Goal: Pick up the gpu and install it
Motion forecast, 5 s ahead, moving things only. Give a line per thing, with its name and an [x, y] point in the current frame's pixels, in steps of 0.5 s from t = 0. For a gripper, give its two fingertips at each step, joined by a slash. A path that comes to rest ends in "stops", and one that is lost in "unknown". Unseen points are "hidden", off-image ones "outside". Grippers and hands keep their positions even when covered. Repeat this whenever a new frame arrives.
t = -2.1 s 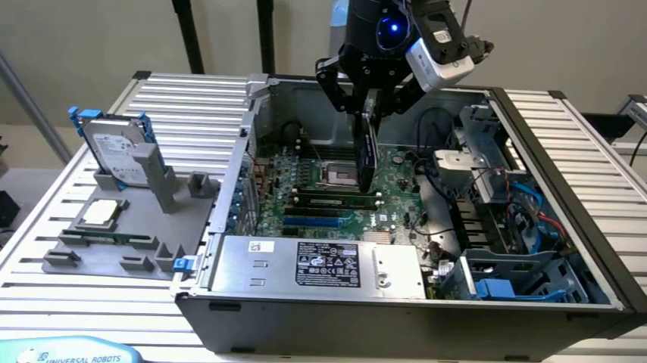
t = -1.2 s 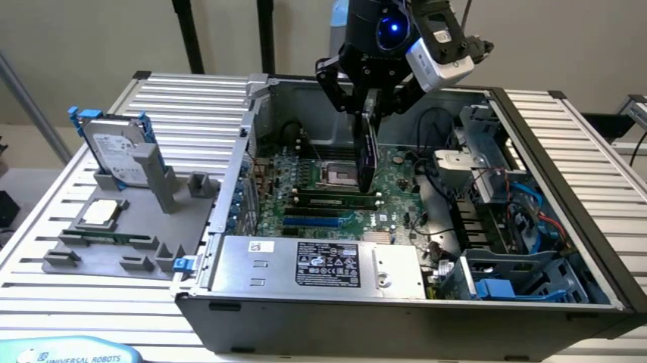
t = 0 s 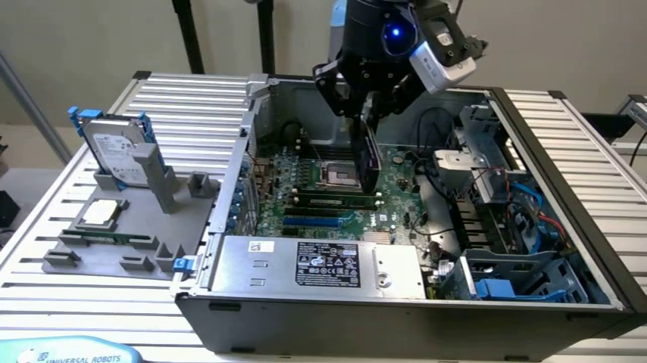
black graphics card: [365, 149] [364, 150] [363, 151] [363, 153] [362, 154] [361, 156] [359, 158] [358, 159] [357, 161] stops
gripper: [368, 136]/[355, 137] [366, 137]/[354, 139] [365, 139]/[353, 142] [363, 141]/[352, 145] [362, 143]/[351, 147] [361, 146]/[350, 150] [359, 148]/[349, 153] [357, 150]/[349, 156] [356, 152]/[348, 159] [354, 155]/[348, 162] [353, 157]/[347, 164]

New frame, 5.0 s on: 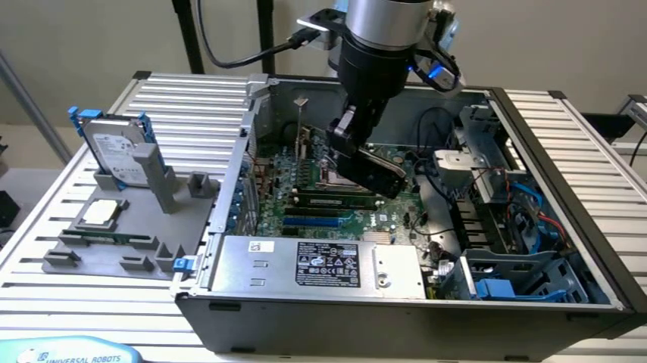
black graphics card: [355, 163] [353, 165] [352, 167] [350, 169] [350, 171] [345, 174] [339, 178] [334, 180] [332, 182] [327, 186] [320, 190]
gripper: [353, 157]/[347, 164] [351, 159]/[347, 167] [350, 162]/[347, 170] [349, 166]/[347, 174] [348, 169]/[347, 178] [346, 172]/[345, 181] [339, 174]/[338, 182] [335, 175]/[334, 184] [332, 178]/[332, 187] [329, 182]/[329, 191] [322, 186]/[322, 196]

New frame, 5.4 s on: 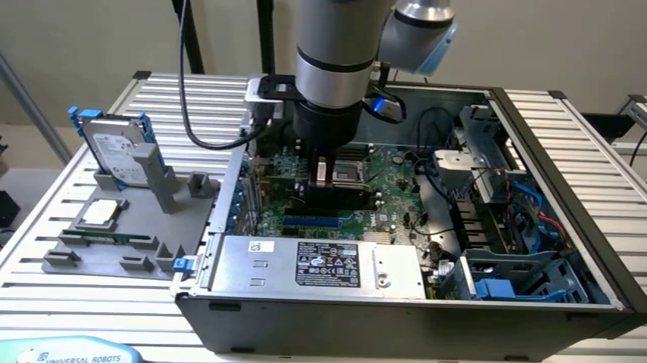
black graphics card: [315, 194] [312, 197] [310, 199] [309, 200] stops

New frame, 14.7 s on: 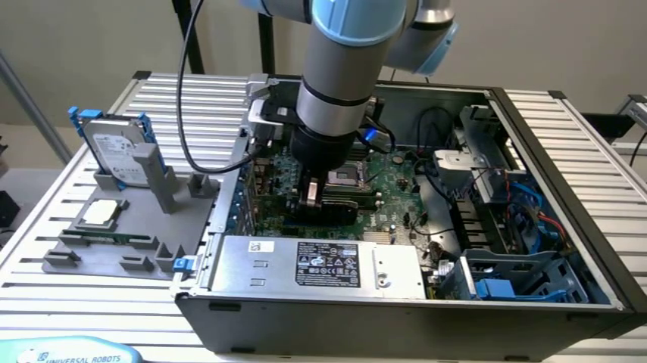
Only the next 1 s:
gripper: [305, 203]/[303, 217] [305, 195]/[303, 208] [305, 185]/[304, 198]

